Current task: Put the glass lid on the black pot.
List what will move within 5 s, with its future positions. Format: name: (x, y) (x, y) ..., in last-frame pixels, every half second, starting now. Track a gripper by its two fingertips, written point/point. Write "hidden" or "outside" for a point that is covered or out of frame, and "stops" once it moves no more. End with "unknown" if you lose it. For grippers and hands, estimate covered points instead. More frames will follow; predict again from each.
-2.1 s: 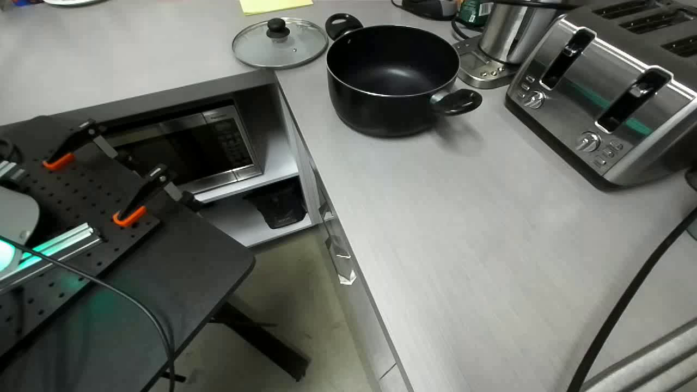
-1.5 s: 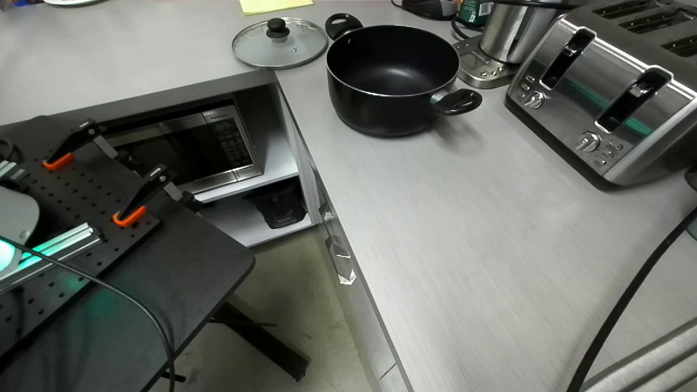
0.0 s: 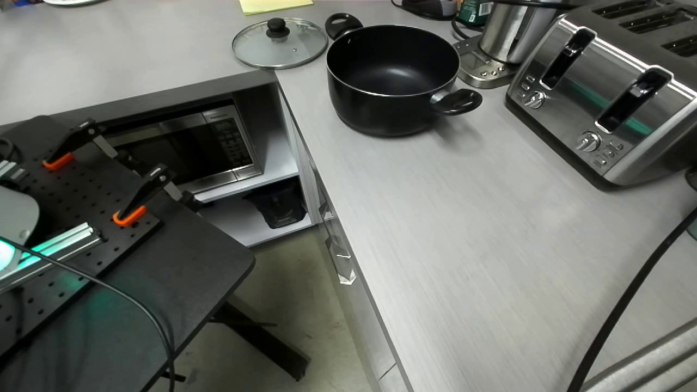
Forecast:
glass lid with black knob: (280, 41) (280, 41) (280, 41) (280, 41) (282, 41) (283, 41) (273, 25) (260, 7) (270, 3) (297, 8) (325, 14)
black robot gripper: outside outside (259, 5)/(280, 10) (264, 21)/(284, 27) (271, 26)/(286, 32) (276, 26)/(286, 31) (265, 11)/(275, 14) outside outside outside outside

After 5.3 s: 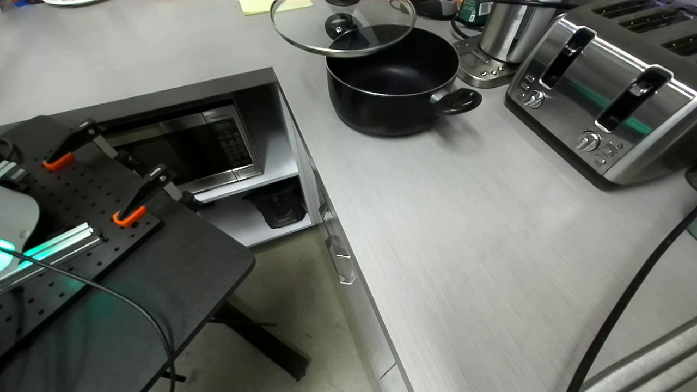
glass lid with black knob: (343, 19) (369, 30) (383, 39) (391, 49) (393, 51) (392, 50) (392, 49) (392, 50) stops
black robot gripper: outside (370, 3)/(368, 9) (382, 13)/(379, 19) (391, 23)/(387, 30) (393, 27)/(389, 33) (393, 26)/(389, 33) (393, 26)/(389, 33) (393, 27)/(389, 33) (394, 28)/(390, 35) stops

